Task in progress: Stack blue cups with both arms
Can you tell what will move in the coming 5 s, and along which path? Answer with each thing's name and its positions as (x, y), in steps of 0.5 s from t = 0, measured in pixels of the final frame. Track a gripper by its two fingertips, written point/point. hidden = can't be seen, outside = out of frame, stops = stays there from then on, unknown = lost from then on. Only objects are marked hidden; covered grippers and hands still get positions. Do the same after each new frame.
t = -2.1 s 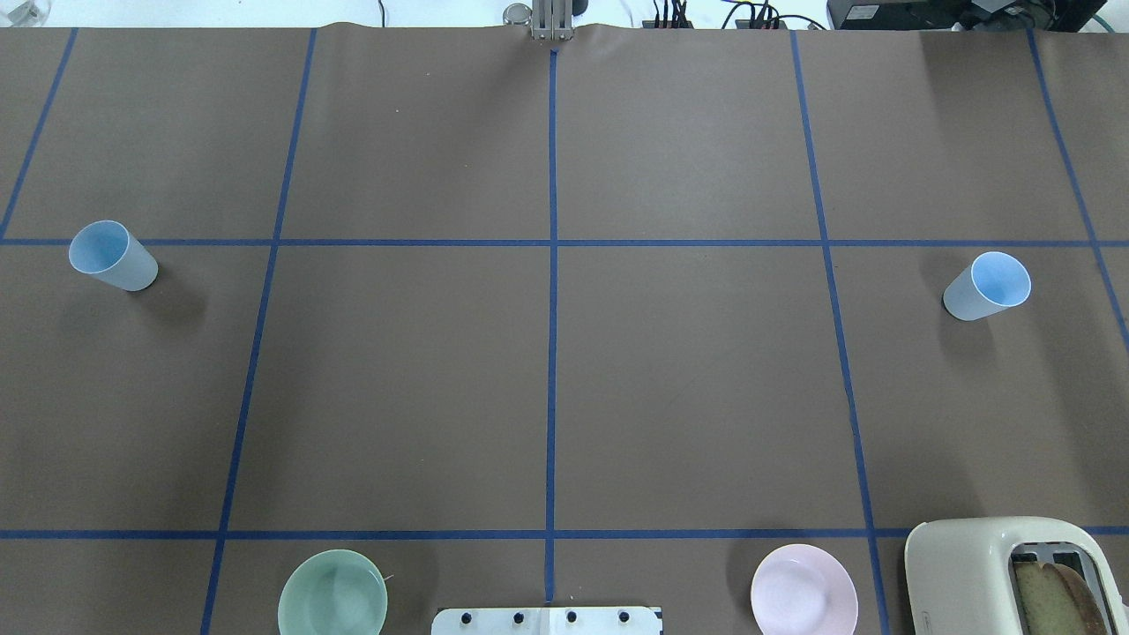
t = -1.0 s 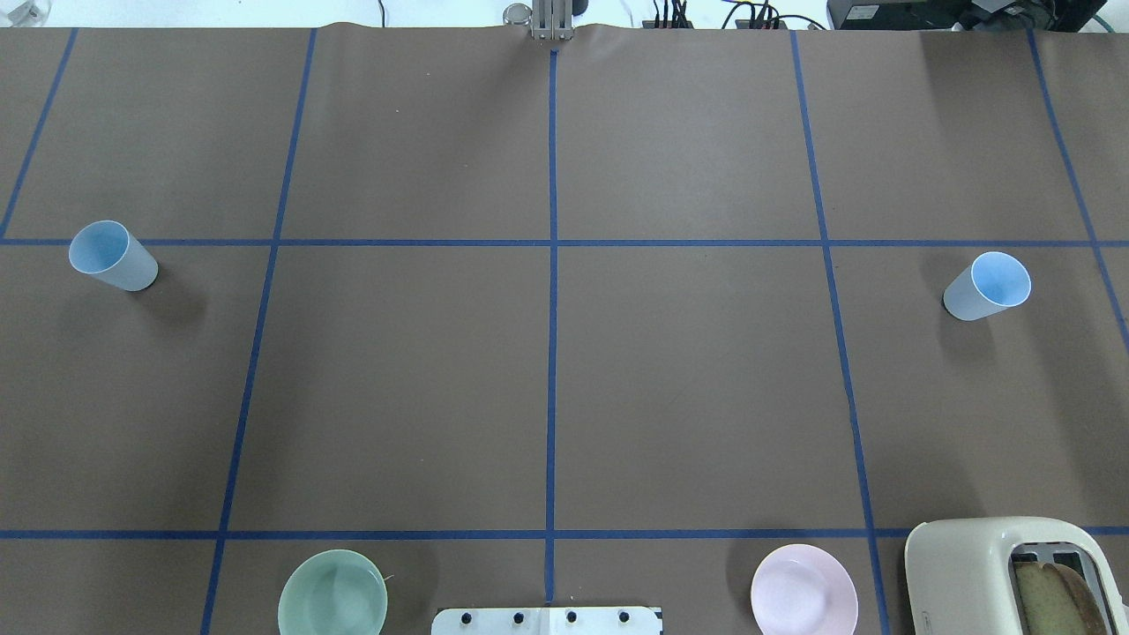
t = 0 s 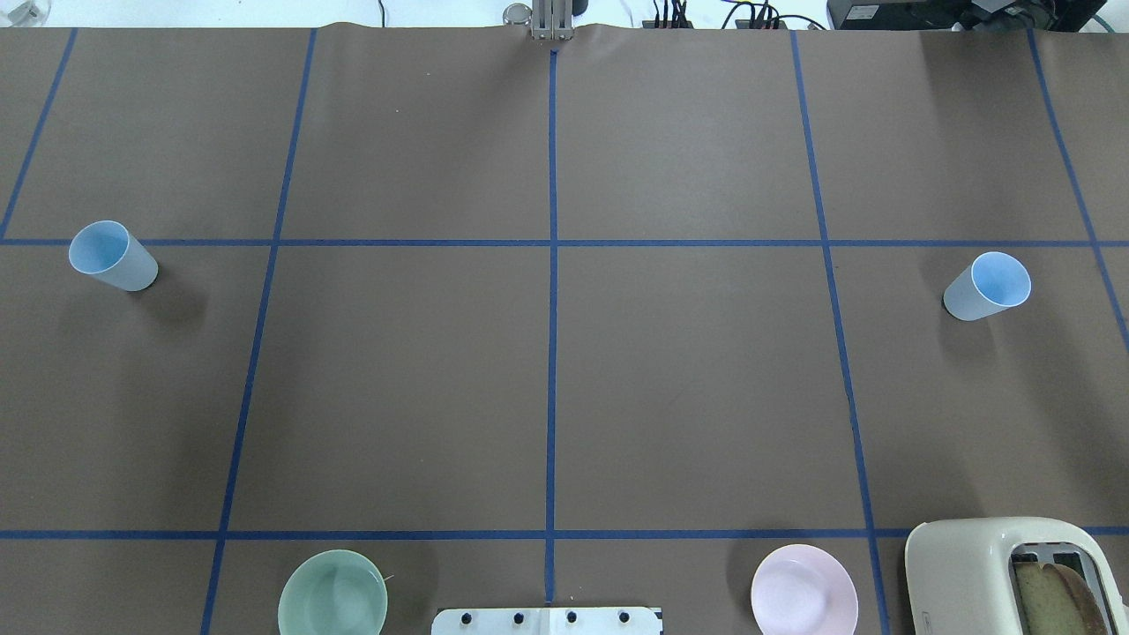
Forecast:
light blue cup: (113, 256) (113, 256) (113, 256) (113, 256) (130, 246) (193, 217) (385, 257) (529, 322) (555, 336) (546, 332) (542, 333)
robot's left gripper: outside outside (4, 216)/(66, 226) (59, 236)/(106, 245) (104, 242)/(107, 243) (166, 209)/(168, 209) (364, 251)/(366, 251) (508, 323)/(510, 323) (525, 333)/(527, 333) (518, 328)/(520, 328) (494, 325)/(549, 326)

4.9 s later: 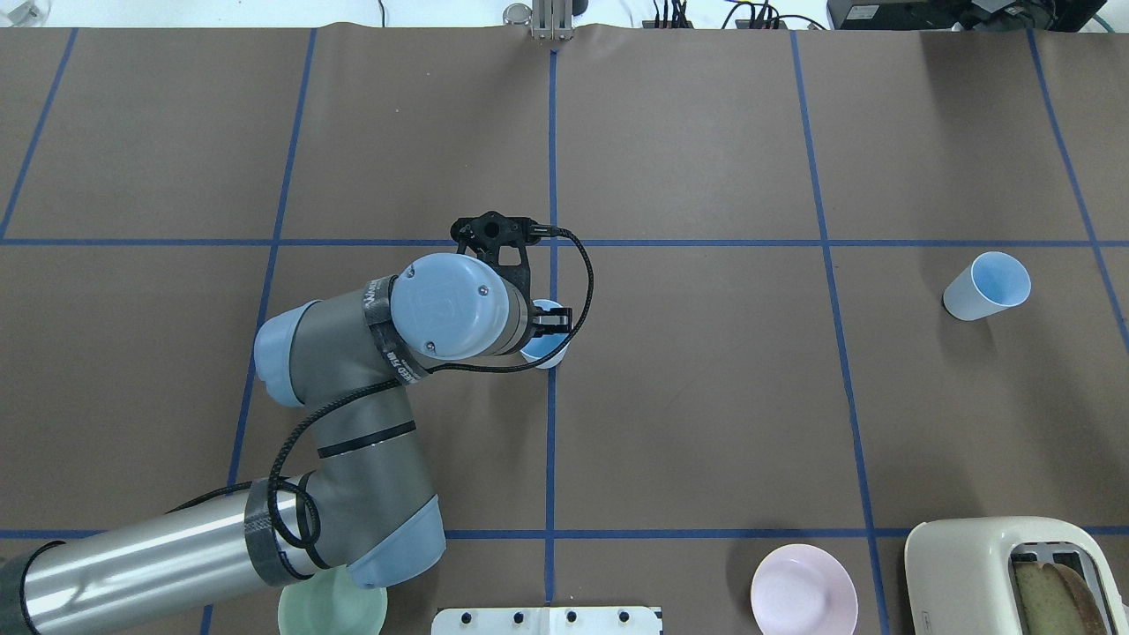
light blue cup: (988, 286) (988, 286) (988, 286) (988, 286) (988, 286) (988, 286) (988, 286) (980, 283) (917, 235) (747, 235) (576, 253)
robot's left gripper: (499, 325)/(544, 326) (387, 268)/(458, 277) (106, 153)/(175, 178) outside outside outside outside outside outside outside outside
robot's right gripper: outside outside (1123, 187)/outside (1069, 235)/outside (1030, 276)/(1094, 263) (1005, 291)/(1060, 278) (998, 286)/(1031, 277) (999, 275)/(1001, 274) (949, 234)/(951, 234) (767, 204)/(769, 204) (604, 253)/(607, 254)

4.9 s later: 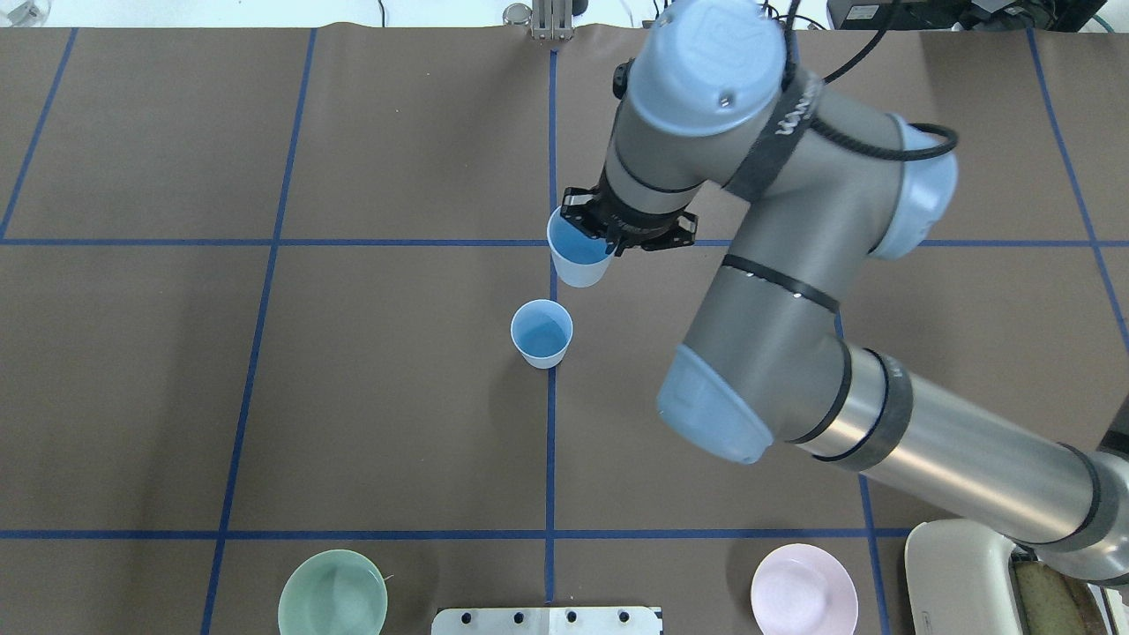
light blue cup: (580, 247) (553, 289) (542, 308) (539, 319) (541, 326) stops
robot's right gripper: (619, 244)/(622, 245) (581, 290)/(583, 290) (569, 312)/(572, 312) (558, 313)/(573, 315) (560, 247)/(626, 258) (756, 127)/(833, 126) (1047, 122)/(1122, 107) outside outside stops

